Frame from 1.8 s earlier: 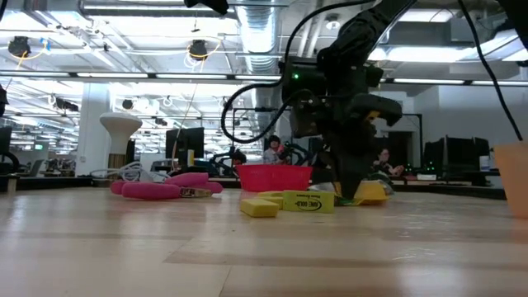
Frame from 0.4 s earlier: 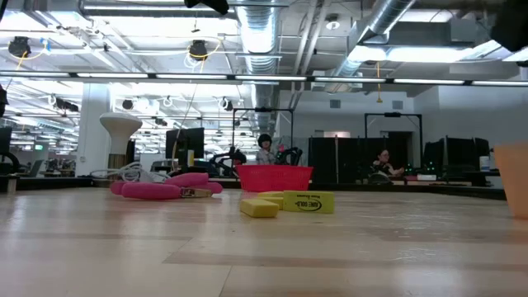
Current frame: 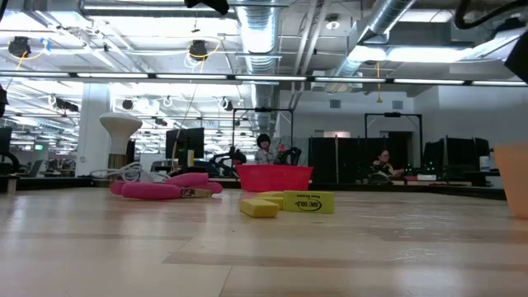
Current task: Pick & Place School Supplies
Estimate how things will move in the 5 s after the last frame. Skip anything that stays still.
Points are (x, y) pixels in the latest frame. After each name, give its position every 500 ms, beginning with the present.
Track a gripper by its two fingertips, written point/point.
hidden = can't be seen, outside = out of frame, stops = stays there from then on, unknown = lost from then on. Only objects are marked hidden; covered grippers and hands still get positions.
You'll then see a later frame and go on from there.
robot's left gripper: (226, 13)/(227, 11) (226, 13)/(227, 11) (250, 37)/(251, 32) (288, 104)/(286, 92) (310, 116)/(310, 103) (307, 126)/(305, 110) (325, 139)/(324, 122) (325, 146)/(325, 132) (296, 190)/(290, 180) (304, 190)/(300, 181) (310, 171)/(308, 160)

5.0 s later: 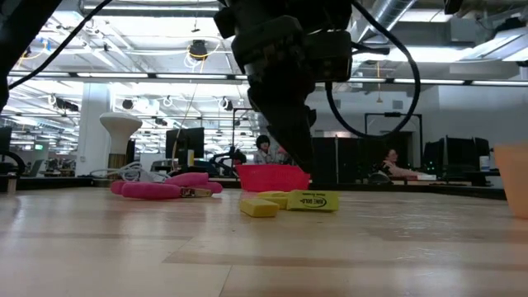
yellow eraser with black logo: (314, 200) (314, 200) (314, 200) (314, 200) (314, 200) (325, 97) (190, 40) hidden hidden hidden hidden
robot's left gripper: (310, 171)/(308, 160) (313, 176)/(313, 166) (317, 178)/(317, 166) (312, 206)/(311, 196) (309, 225)/(309, 224) (331, 96)/(331, 95) (123, 40)/(122, 38) outside outside outside (122, 35)/(125, 13)

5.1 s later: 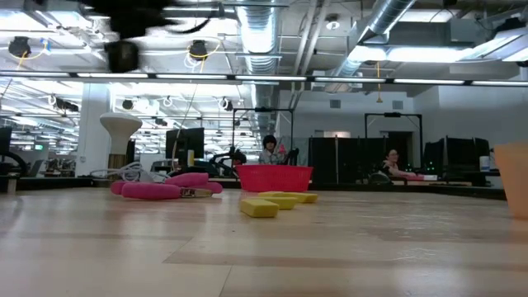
robot's left gripper: (190, 22)/(191, 11) (276, 88)/(276, 87) (276, 145)/(276, 145) (262, 165)/(262, 165) (276, 175)/(276, 175) (272, 183)/(272, 183) (268, 192)/(268, 192) (255, 202)/(255, 202) (255, 199)/(255, 199) (264, 194)/(264, 194) (267, 190)/(267, 190)

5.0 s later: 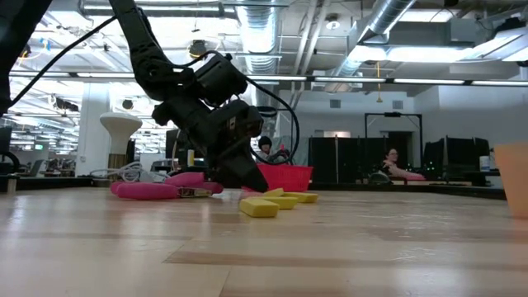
robot's left gripper: (267, 190)/(267, 190) (270, 187)/(270, 187) (272, 187)/(272, 187) (274, 184)/(274, 184) (282, 174)/(282, 174) (278, 178)/(278, 178) (264, 194)/(264, 194) (261, 214)/(261, 214) (262, 213)/(262, 213) (264, 211)/(264, 211) (265, 210)/(266, 210)

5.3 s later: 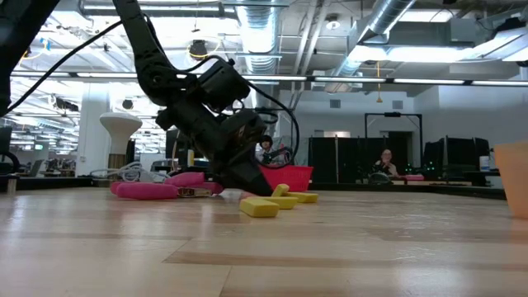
robot's left gripper: (260, 214)/(260, 214) (258, 182)/(259, 181) (270, 68)/(271, 64) (269, 93)/(272, 91) (348, 54)/(353, 47) (336, 44)/(338, 41) (329, 86)/(339, 68) (301, 125)/(316, 107) (266, 151)/(288, 136) (268, 129)/(287, 115) (244, 53)/(257, 39)
robot's right gripper: outside outside outside outside outside outside outside outside outside (423, 1)/(419, 12) (390, 77)/(382, 78)

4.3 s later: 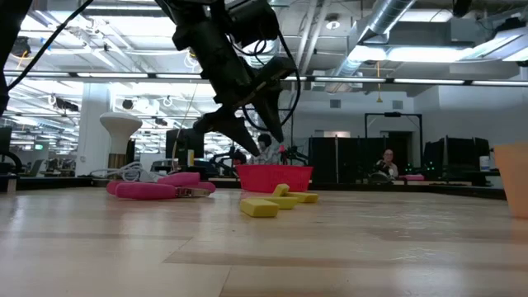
robot's left gripper: (259, 155)/(281, 142) (252, 71)/(268, 57) (243, 53)/(255, 41) (241, 51)/(253, 41) (211, 63)/(222, 56) (191, 62)/(199, 56) stops
robot's right gripper: outside (413, 50)/(406, 53) (345, 100)/(337, 98) (294, 90)/(297, 102) (306, 114)/(316, 128) (282, 120)/(300, 138) (287, 151)/(307, 166) (267, 170)/(287, 184) (276, 175)/(297, 187) stops

